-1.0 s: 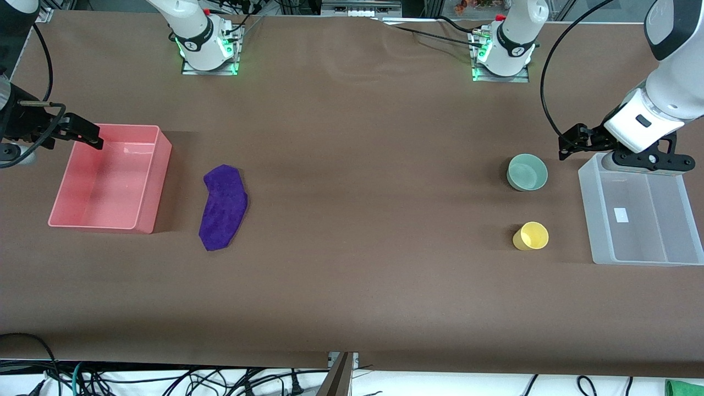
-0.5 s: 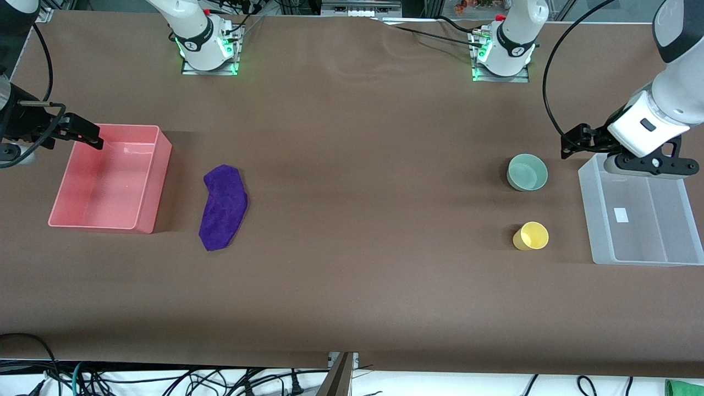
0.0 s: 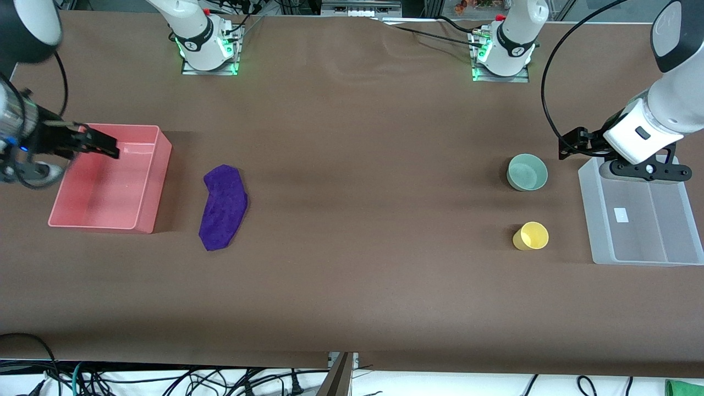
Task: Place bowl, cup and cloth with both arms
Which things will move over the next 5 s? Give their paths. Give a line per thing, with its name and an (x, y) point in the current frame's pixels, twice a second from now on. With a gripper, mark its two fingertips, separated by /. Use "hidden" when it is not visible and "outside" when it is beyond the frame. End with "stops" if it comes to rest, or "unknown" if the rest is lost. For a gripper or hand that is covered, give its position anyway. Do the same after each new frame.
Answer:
purple cloth: (223, 207) (223, 207) (223, 207) (221, 207) (209, 207) (151, 189) (118, 166) (124, 163) (134, 175) stops
green bowl: (527, 173) (527, 173) (527, 173) (527, 173) (529, 178) (568, 177) (621, 188) (626, 202) (627, 204) (627, 204) hidden
robot's left gripper: (562, 155)/(604, 159) (568, 152)/(607, 161) (563, 169)/(591, 189) (535, 180)/(554, 201) (536, 190)/(541, 197) (566, 190)/(566, 191) (657, 202)/(657, 203) (640, 215)/(645, 223) (632, 212)/(656, 239) (553, 227)/(581, 244) (534, 236)/(548, 244)
robot's right gripper: (74, 155)/(116, 155) (148, 199)/(184, 195) (196, 214)/(226, 209) (212, 208)/(232, 205) (214, 206)/(217, 206) (149, 185)/(152, 185) (106, 163)/(109, 163) (108, 161)/(120, 159) (107, 184)/(141, 175) (111, 183)/(151, 179) (46, 159)/(93, 157)

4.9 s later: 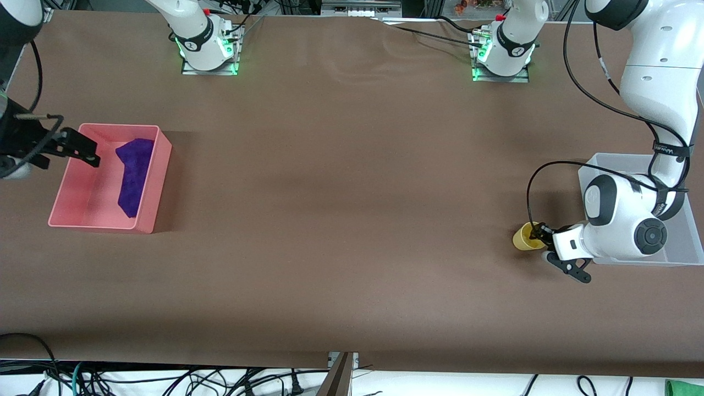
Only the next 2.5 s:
yellow cup: (531, 236) (539, 232) (618, 197) (626, 194) (627, 194) hidden
robot's left gripper: (533, 234)/(552, 245) (549, 238)/(550, 238) (631, 204)/(632, 204) (646, 191)/(651, 195) (631, 190)/(658, 212) (565, 184)/(604, 197)
robot's right gripper: (51, 165)/(97, 164) (53, 148)/(99, 146) (59, 149)/(104, 148) stops

